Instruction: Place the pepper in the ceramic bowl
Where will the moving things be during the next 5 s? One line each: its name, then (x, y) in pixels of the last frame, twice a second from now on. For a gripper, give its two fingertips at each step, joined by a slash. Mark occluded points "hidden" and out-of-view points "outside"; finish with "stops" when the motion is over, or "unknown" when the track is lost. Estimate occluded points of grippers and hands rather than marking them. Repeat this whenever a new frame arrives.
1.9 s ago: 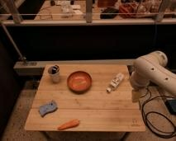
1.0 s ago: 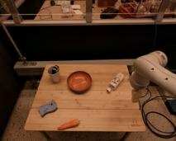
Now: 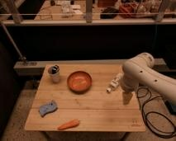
robot's right gripper: (126, 104)/(121, 84) (122, 109)/(115, 88) (117, 114)/(109, 93) (112, 118)/(103, 96) (105, 121)/(95, 100) (100, 122)/(90, 102) (95, 123)/(84, 103) (88, 124)/(77, 105) (82, 125)/(71, 107) (81, 127)/(70, 108) (80, 128)/(69, 110)

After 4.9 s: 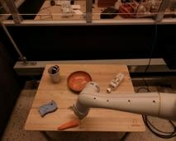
robot's right gripper: (81, 127)/(69, 109) (80, 128)/(68, 111) (79, 129)/(67, 112) (79, 129)/(67, 113) (76, 127)/(68, 116) (73, 123)/(71, 120) (77, 122)/(72, 115) (77, 126)/(68, 113) (77, 126)/(68, 113) (77, 126)/(68, 115) (75, 124)/(70, 118)

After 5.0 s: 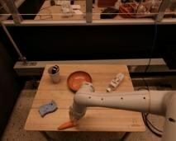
robot's right gripper: (75, 124)/(70, 118) (74, 124)/(70, 118) (78, 127)/(66, 113) (78, 128)/(65, 114) (75, 126)/(67, 118) (75, 123)/(70, 118) (77, 126)/(67, 115) (78, 126)/(66, 114) (77, 126)/(66, 116) (74, 124)/(70, 119) (77, 123)/(71, 117)

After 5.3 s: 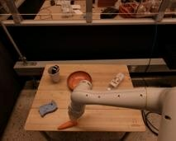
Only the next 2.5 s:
robot's right gripper: (78, 125)/(67, 115) (78, 125)/(66, 115) (79, 126)/(66, 115) (76, 124)/(68, 118) (76, 122)/(70, 118) (80, 126)/(66, 115)

